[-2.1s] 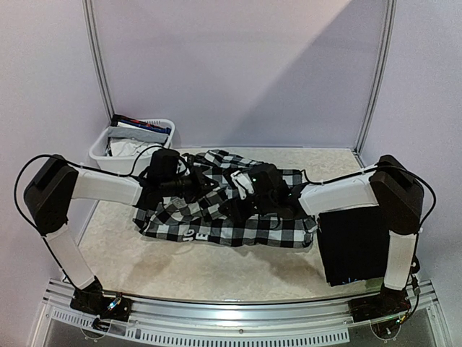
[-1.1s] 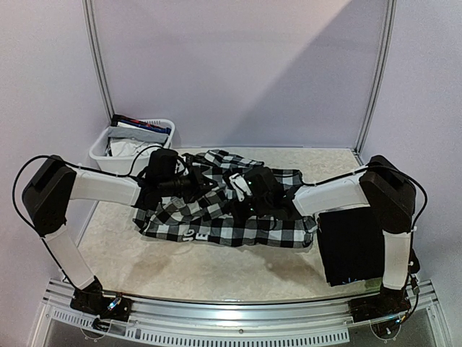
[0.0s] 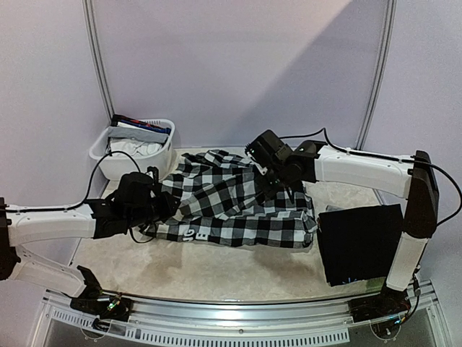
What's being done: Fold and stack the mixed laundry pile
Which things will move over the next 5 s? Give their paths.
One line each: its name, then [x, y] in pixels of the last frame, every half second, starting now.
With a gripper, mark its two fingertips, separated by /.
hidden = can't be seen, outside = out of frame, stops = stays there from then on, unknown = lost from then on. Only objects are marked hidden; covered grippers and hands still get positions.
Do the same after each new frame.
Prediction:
robot's left gripper: [176, 203]/[180, 202] [176, 215]/[179, 214] [161, 222]/[164, 221] [157, 225]/[160, 223] [157, 224]/[160, 223] [157, 225]/[160, 224] [155, 221]/[158, 220] [144, 206]/[153, 203] [190, 210]/[197, 208] [189, 223]/[196, 221] [181, 241]/[188, 241]
robot's right gripper: [269, 179]/[269, 179] [283, 181]/[284, 181] [270, 163]/[270, 163] [258, 168]/[258, 167] [281, 189]/[281, 189] [294, 208]/[295, 206] [299, 229]/[310, 218] [278, 216]/[291, 211] [259, 217]/[268, 216] [263, 226]/[271, 225] [268, 234]/[277, 233]

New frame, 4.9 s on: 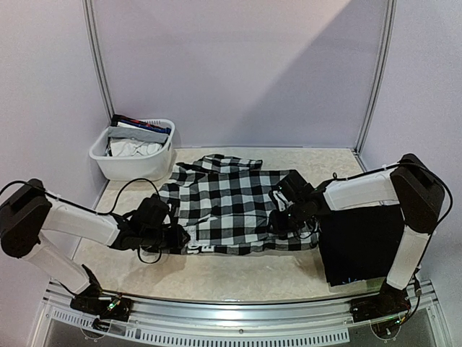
robot's left gripper: [183, 239]/[190, 238] [169, 231]/[180, 230] [165, 189]/[181, 188] [173, 182]/[184, 180] [177, 179]/[187, 175] [182, 174]/[191, 169] [187, 171]/[188, 170] [187, 173]/[187, 173] [189, 176]/[189, 176] stops
robot's right gripper: [268, 232]/[276, 230] [276, 240]/[289, 237] [282, 199]/[303, 198] [292, 201]/[313, 200] [293, 198]/[315, 197] [294, 197]/[315, 195] [297, 190]/[317, 192] [289, 171]/[306, 177] [288, 175]/[306, 181] [287, 171]/[303, 178] [292, 181]/[301, 184]

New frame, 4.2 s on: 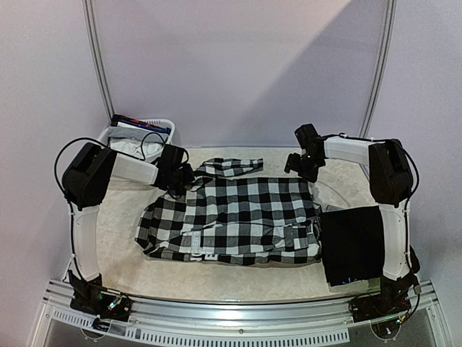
black and white checkered shirt: [230, 216] [230, 216] [230, 216] [230, 216] [230, 217] [229, 220] [229, 223] stops
robot's left gripper: [189, 177]/[189, 177] [189, 177]/[189, 177] [189, 178]/[189, 178] [188, 173]/[188, 173] [185, 170]/[185, 170] [180, 180]/[180, 180] [176, 191]/[176, 191] [174, 208]/[174, 208] [167, 222]/[178, 222] [159, 200]/[173, 200] [172, 206]/[180, 206]
robot's right gripper: [287, 171]/[304, 178] [289, 175]/[302, 180] [295, 182]/[299, 184] [296, 179]/[297, 179] [303, 177]/[303, 177] [304, 184]/[304, 184] [305, 199]/[305, 199] [306, 210]/[306, 210] [302, 217]/[310, 216] [286, 193]/[298, 194] [273, 202]/[283, 202]

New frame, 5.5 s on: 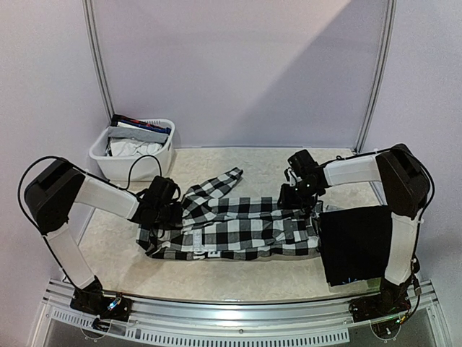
robot's left gripper: [172, 212]/[179, 212] [170, 207]/[177, 206] [182, 177]/[198, 180] [204, 158]/[219, 162] [209, 170]/[221, 174] [212, 176]/[220, 178] [216, 178]/[216, 178] [211, 173]/[211, 173] [214, 155]/[214, 155] [240, 189]/[241, 190] [211, 204]/[226, 212]
robot's right gripper: [279, 204]/[287, 205] [277, 195]/[285, 196] [279, 199]/[287, 200] [288, 197]/[299, 197] [291, 198]/[302, 198] [290, 198]/[301, 199] [289, 199]/[300, 199] [289, 198]/[300, 199] [291, 191]/[305, 192] [292, 189]/[312, 192] [275, 204]/[292, 208]

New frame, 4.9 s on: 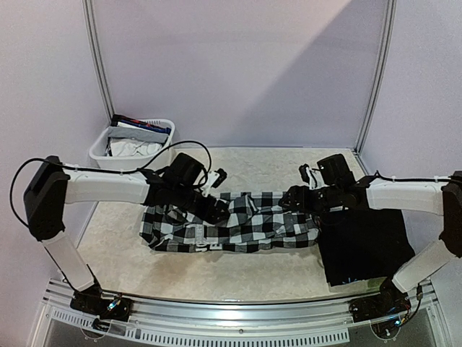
robot's left gripper: [214, 208]/[229, 216] [188, 211]/[197, 214] [168, 222]/[174, 224] [169, 220]/[175, 221] [170, 219]/[175, 220] [171, 219]/[175, 220] [169, 219]/[176, 220] [165, 207]/[174, 208] [181, 203]/[188, 204] [184, 204]/[191, 205] [164, 191]/[188, 192]
robot's right gripper: [278, 204]/[296, 208] [258, 195]/[269, 198] [251, 200]/[259, 203] [246, 205]/[252, 207] [246, 209]/[248, 209] [262, 197]/[263, 197] [285, 198]/[286, 198] [291, 197]/[292, 197] [296, 197]/[297, 197] [297, 204]/[303, 203] [296, 199]/[312, 196]

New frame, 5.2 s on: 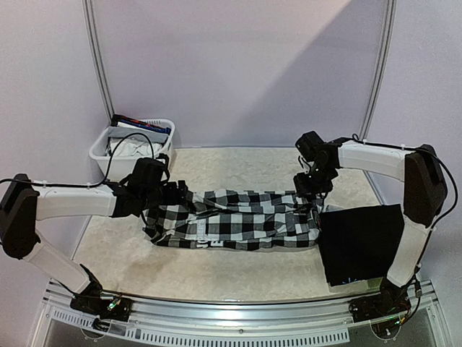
robot's left gripper: [162, 189]/[187, 189] [163, 188]/[187, 183] [176, 196]/[196, 191] [180, 190]/[195, 184] [182, 193]/[195, 187] [191, 195]/[191, 195] [178, 199]/[178, 199] [171, 206]/[179, 202] [137, 192]/[155, 184] [132, 218]/[149, 214] [156, 232]/[168, 230]
robot's right gripper: [298, 194]/[316, 191] [291, 181]/[313, 179] [267, 191]/[275, 192] [270, 203]/[276, 204] [272, 204]/[278, 205] [273, 206]/[279, 206] [274, 206]/[280, 207] [280, 207]/[286, 208] [283, 201]/[290, 201] [277, 190]/[287, 190] [277, 201]/[286, 201]

